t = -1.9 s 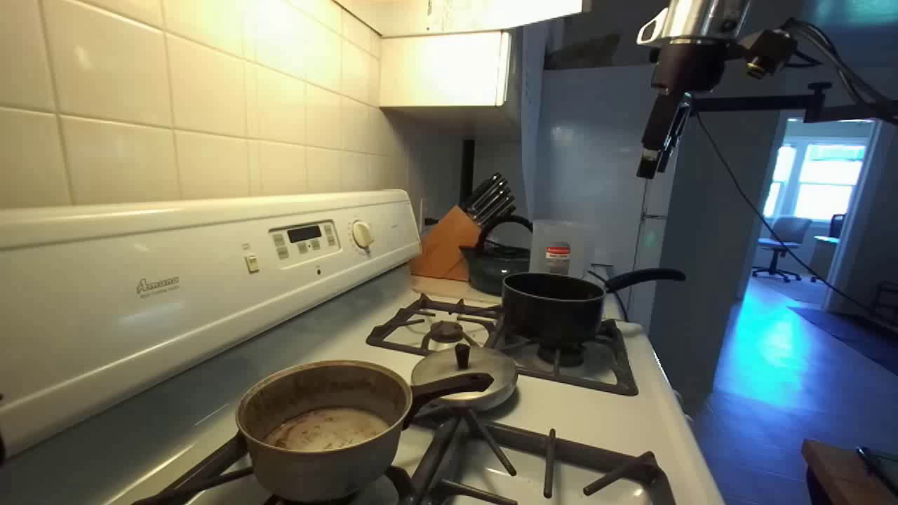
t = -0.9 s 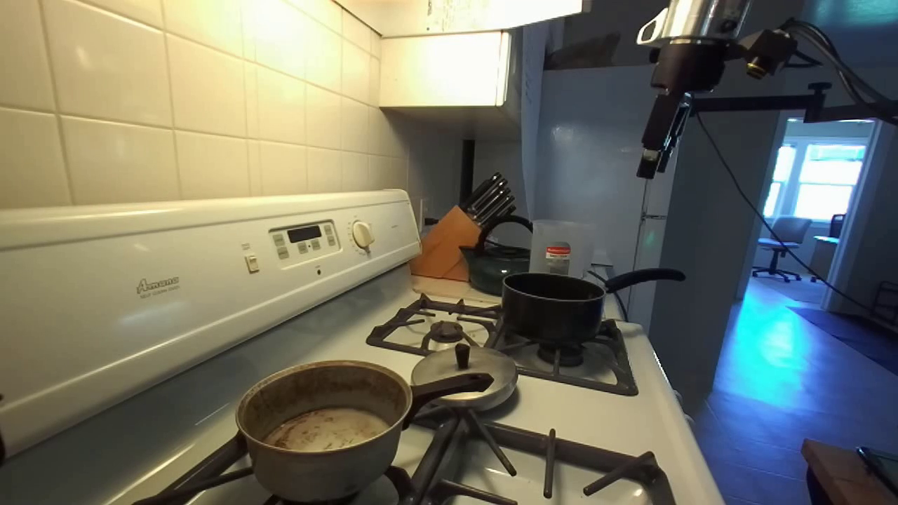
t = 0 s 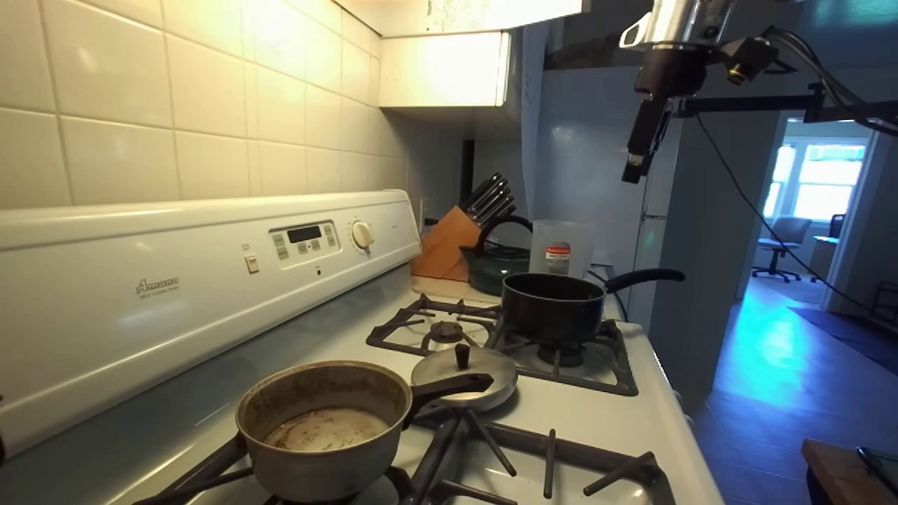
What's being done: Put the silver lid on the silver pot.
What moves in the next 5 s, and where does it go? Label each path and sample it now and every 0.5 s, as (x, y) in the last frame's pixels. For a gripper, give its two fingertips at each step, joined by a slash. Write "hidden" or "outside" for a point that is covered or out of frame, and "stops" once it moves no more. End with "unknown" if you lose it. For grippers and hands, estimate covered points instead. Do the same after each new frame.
gripper: (640, 176)/(629, 183) (636, 176)/(626, 184) (628, 181)/(619, 188) (583, 193)/(577, 201) (548, 211)/(542, 220) (531, 230)/(515, 238) (517, 241)/(494, 250) (516, 260)/(493, 270) (507, 288)/(482, 298) (488, 310)/(457, 323) (478, 332)/(449, 344)

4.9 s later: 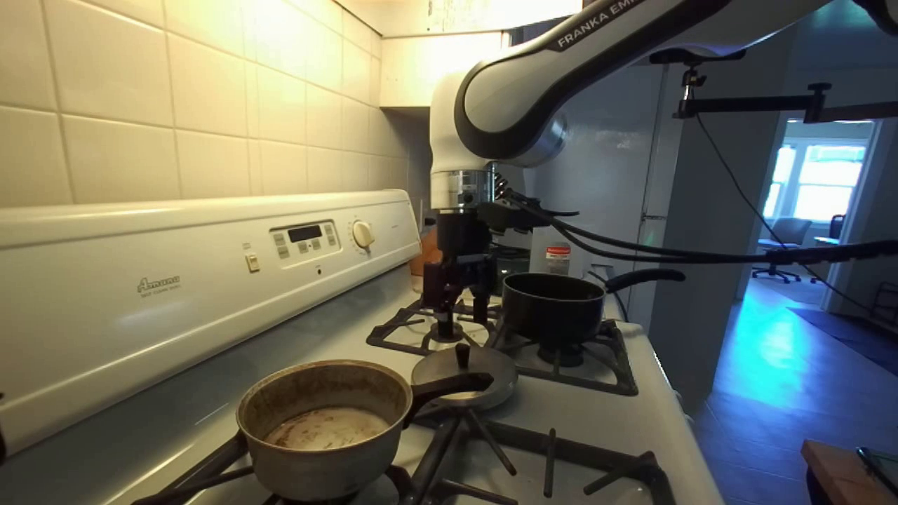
silver lid with black knob: (464, 377) (464, 377) (464, 377) (463, 374) (458, 358) (454, 341) (464, 301) (452, 290) (426, 302) (386, 336) (361, 349)
gripper: (480, 324)/(447, 338) (478, 343)/(454, 354) (476, 346)/(459, 355) (475, 349)/(459, 359) (465, 351)/(456, 358) (465, 315)/(456, 321) (475, 275)/(468, 279) (465, 254)/(460, 256) (439, 270)/(434, 274) (392, 300)/(387, 308) (372, 309)/(367, 318)

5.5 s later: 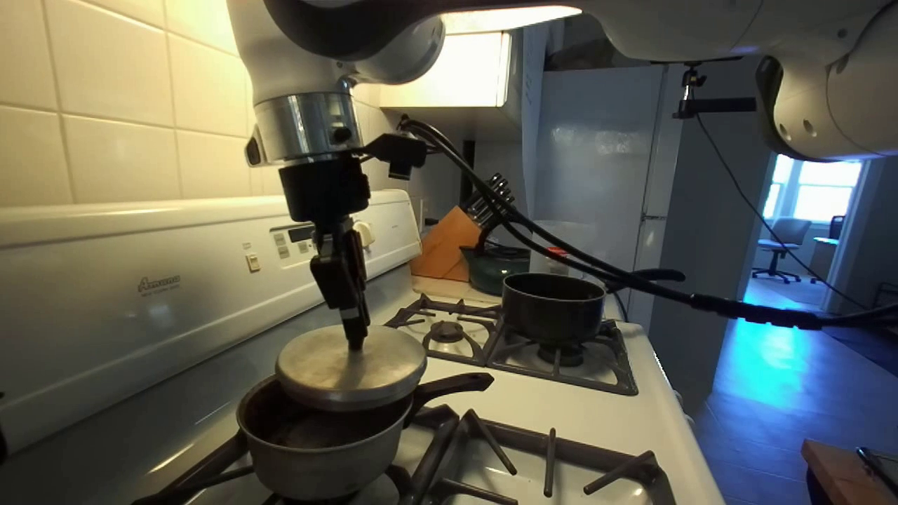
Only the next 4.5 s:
silver lid with black knob: (351, 368) (336, 375) (333, 383) (327, 389) (322, 394) stops
gripper: (361, 325)/(358, 334) (347, 331)/(344, 341) (344, 338)/(342, 348) (336, 339)/(334, 349) (335, 347)/(333, 358) (335, 343)/(332, 361) (345, 320)/(339, 357) (349, 286)/(340, 314) (357, 278)/(342, 301) (372, 301)/(356, 328)

